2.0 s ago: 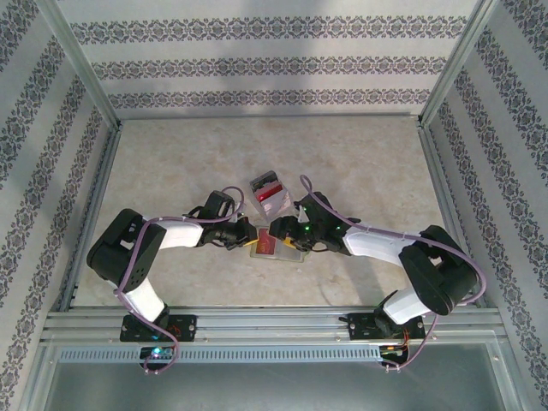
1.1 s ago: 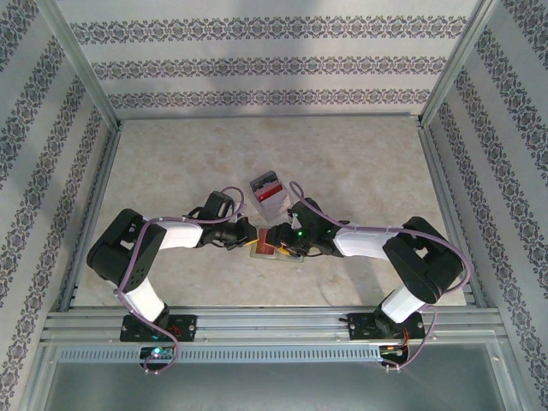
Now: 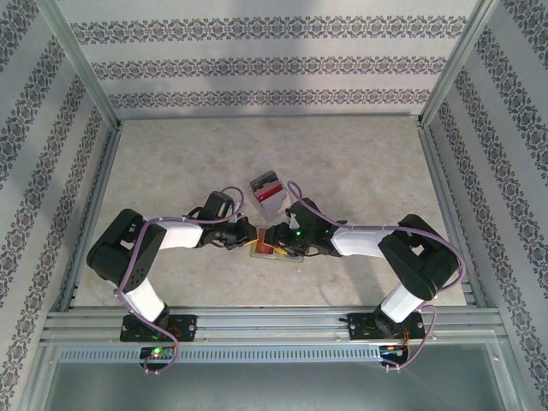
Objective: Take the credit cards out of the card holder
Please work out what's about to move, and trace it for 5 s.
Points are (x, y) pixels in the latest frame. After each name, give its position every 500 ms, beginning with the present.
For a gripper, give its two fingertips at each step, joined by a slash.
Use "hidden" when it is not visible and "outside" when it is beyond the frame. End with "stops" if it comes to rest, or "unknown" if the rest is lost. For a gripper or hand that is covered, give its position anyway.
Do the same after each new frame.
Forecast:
robot's right gripper: (264, 242)/(274, 247) (264, 241)/(273, 247) (262, 240)/(271, 247) (265, 241)/(271, 246) (267, 243)/(272, 246) (269, 245)/(271, 246) (271, 245)/(272, 246) stops

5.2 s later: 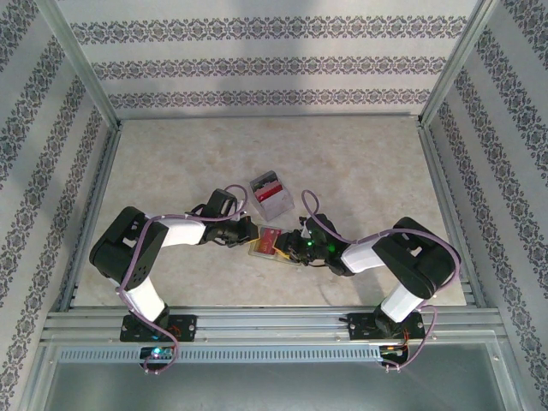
red credit card: (268, 241) (269, 241) (271, 241) (274, 242) (281, 244) (290, 236) (294, 216) (291, 202) (287, 203) (279, 210) (276, 214)
robot's left gripper: (258, 237)/(259, 237) (258, 237)/(259, 237) (259, 237)/(259, 237) (259, 237)/(260, 237) (259, 237)/(260, 236) (257, 234)/(262, 232) (247, 207)/(256, 206) (226, 190)/(242, 207) (234, 192)/(243, 222) (265, 206)/(267, 232) (273, 214)/(273, 217)
robot's right gripper: (273, 245)/(277, 249) (273, 245)/(276, 248) (276, 247)/(276, 247) (279, 247)/(279, 247) (285, 249)/(285, 249) (295, 247)/(295, 247) (303, 225)/(303, 225) (300, 206)/(300, 206) (304, 207)/(304, 207) (297, 212)/(297, 212) (294, 215)/(294, 215)

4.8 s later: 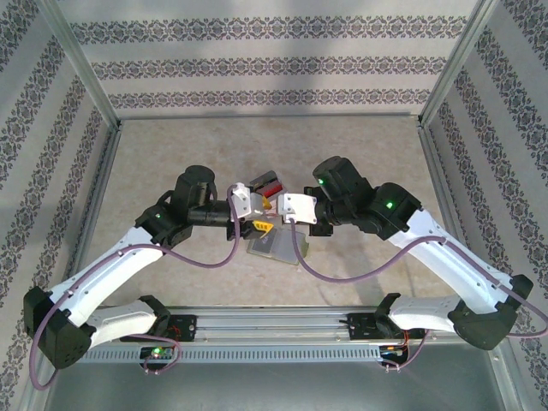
red credit card: (275, 214) (277, 214) (276, 213) (276, 211) (275, 207) (266, 199) (262, 196) stops
robot's left gripper: (271, 209)/(273, 226) (274, 215)/(274, 216) (278, 216)/(278, 216) (277, 215)/(277, 215) (265, 202)/(270, 224) (230, 212)/(239, 231) (207, 214)/(222, 230) (204, 213)/(220, 228) (207, 214)/(223, 229) stops
robot's right gripper: (294, 215)/(294, 215) (294, 219)/(295, 211) (288, 222)/(289, 205) (286, 215)/(286, 212) (289, 213)/(289, 212) (287, 192)/(287, 192) (273, 188)/(273, 188) (272, 192)/(272, 192) (269, 192)/(269, 192) stops

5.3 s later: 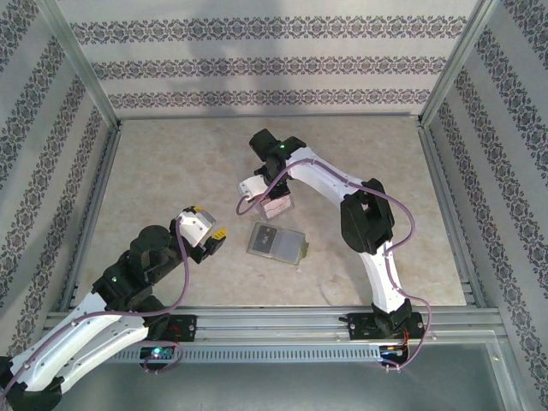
robot's left gripper: (208, 212)/(225, 229) (208, 212)/(225, 228) (208, 211)/(225, 228) (202, 205)/(226, 225) (202, 200)/(232, 217) (207, 214)/(237, 218) (241, 235)/(256, 234) (254, 240)/(266, 239) (259, 243)/(268, 243) (270, 243)/(277, 242) (287, 242)/(294, 242)
robot's right gripper: (267, 193)/(267, 193) (267, 191)/(265, 186) (267, 192)/(263, 181) (275, 177)/(278, 154) (306, 178)/(334, 155) (335, 197)/(365, 197) (336, 214)/(362, 220) stops

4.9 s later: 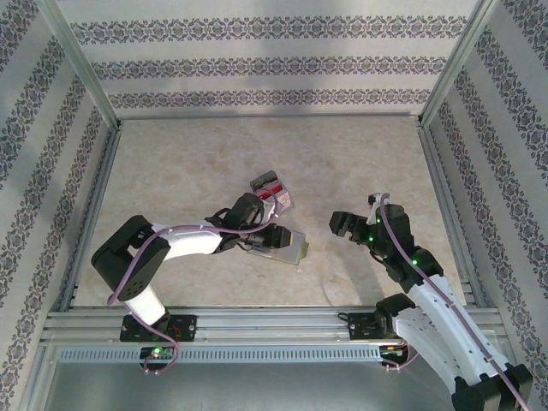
robot's left gripper: (285, 241)/(292, 241) (282, 232)/(291, 234) (254, 237)/(265, 236) (255, 243)/(265, 242) (270, 241)/(279, 241) (289, 238)/(298, 239) (298, 248)/(307, 249) (300, 246)/(310, 248) (268, 217)/(275, 216) (264, 233)/(265, 232) (266, 238)/(267, 237)
robot's right gripper: (335, 216)/(361, 222) (334, 217)/(361, 223) (335, 216)/(362, 223) (336, 217)/(362, 223) (336, 217)/(362, 223) (337, 216)/(363, 223) (342, 214)/(368, 222) (340, 216)/(364, 224) (326, 212)/(339, 223) (289, 223)/(301, 232) (279, 233)/(290, 241)

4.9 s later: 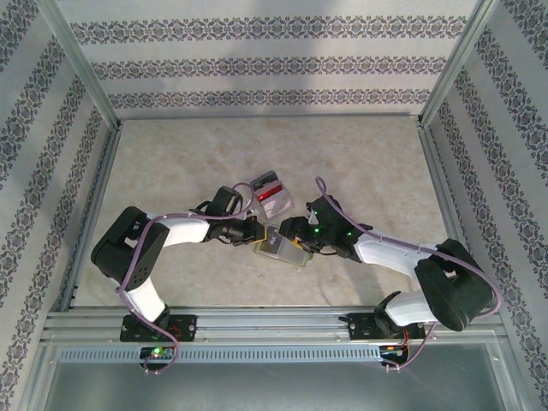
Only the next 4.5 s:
robot's right gripper: (279, 232)/(290, 240) (277, 237)/(287, 245) (274, 239)/(283, 245) (272, 239)/(280, 245) (271, 239)/(278, 245) (270, 238)/(277, 245) (274, 239)/(282, 245) (271, 236)/(281, 243) (268, 238)/(280, 245) (267, 238)/(278, 245)

